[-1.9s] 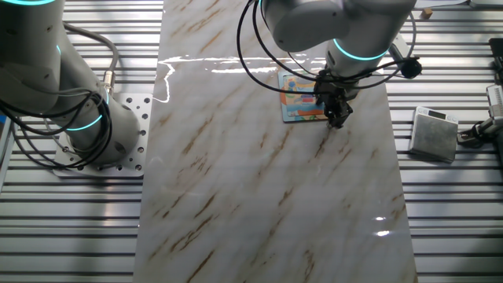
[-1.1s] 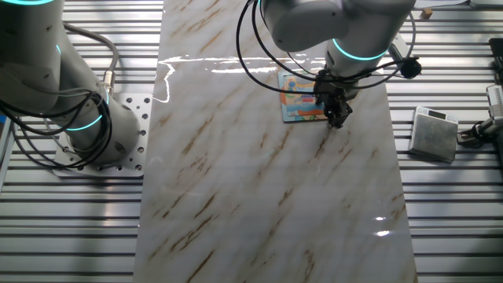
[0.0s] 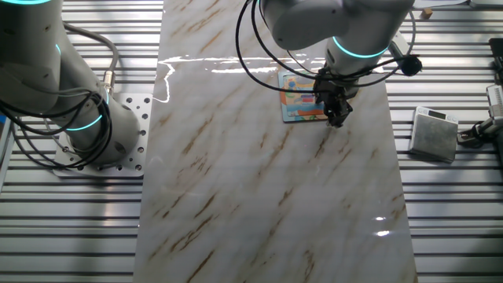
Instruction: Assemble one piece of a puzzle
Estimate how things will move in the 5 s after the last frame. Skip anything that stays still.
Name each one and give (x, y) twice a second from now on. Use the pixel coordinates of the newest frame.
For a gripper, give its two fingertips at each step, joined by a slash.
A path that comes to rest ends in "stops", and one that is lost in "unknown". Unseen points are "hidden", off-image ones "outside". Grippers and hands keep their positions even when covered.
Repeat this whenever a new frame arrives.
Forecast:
gripper: (320, 104)/(330, 123) (324, 100)/(334, 119) (329, 94)/(338, 112) (329, 92)/(338, 110) (325, 93)/(334, 111) (325, 92)/(334, 110) (327, 89)/(336, 107) stops

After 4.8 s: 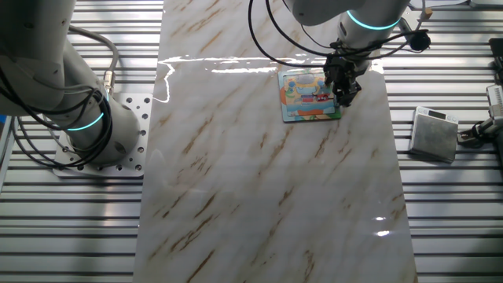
gripper: (329, 86)/(338, 104) (329, 86)/(338, 105) (329, 86)/(338, 105) (327, 91)/(337, 110) (326, 99)/(336, 117) (323, 102)/(334, 120) stops

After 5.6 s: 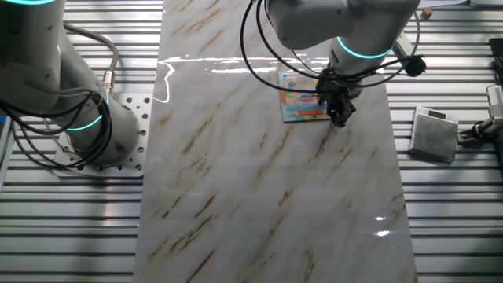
gripper: (323, 104)/(333, 123) (323, 104)/(334, 122) (323, 102)/(333, 121) (325, 96)/(335, 115) (325, 94)/(335, 113) (324, 95)/(333, 113) (324, 94)/(333, 113) (328, 95)/(338, 113) (329, 97)/(339, 115) (329, 96)/(339, 115) (325, 98)/(335, 116)

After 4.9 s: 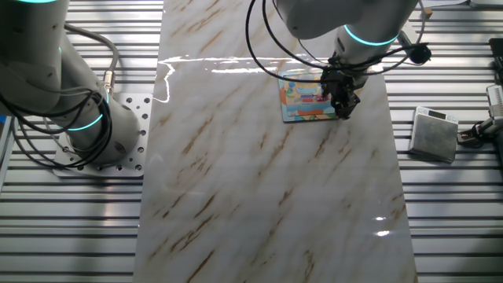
gripper: (327, 97)/(337, 116) (320, 100)/(330, 118) (322, 99)/(332, 117) (328, 97)/(338, 115) (332, 96)/(342, 114) (331, 92)/(341, 111) (329, 88)/(339, 107) (330, 88)/(340, 107) (335, 109)/(346, 126) (338, 128)/(348, 141) (339, 128)/(348, 141)

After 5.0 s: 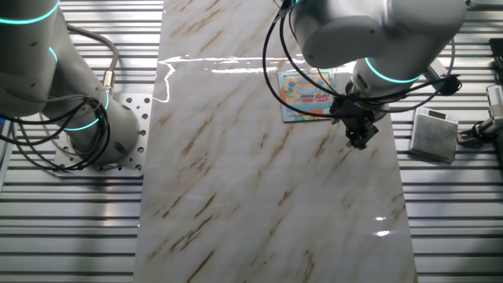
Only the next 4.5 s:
gripper: (339, 128)/(348, 141) (338, 128)/(347, 141) (338, 128)/(347, 141) (332, 111)/(343, 129) (331, 114)/(339, 127) (331, 115)/(339, 127) (332, 119)/(340, 132) (330, 130)/(338, 143) (333, 145)/(338, 153) (333, 145)/(337, 152)

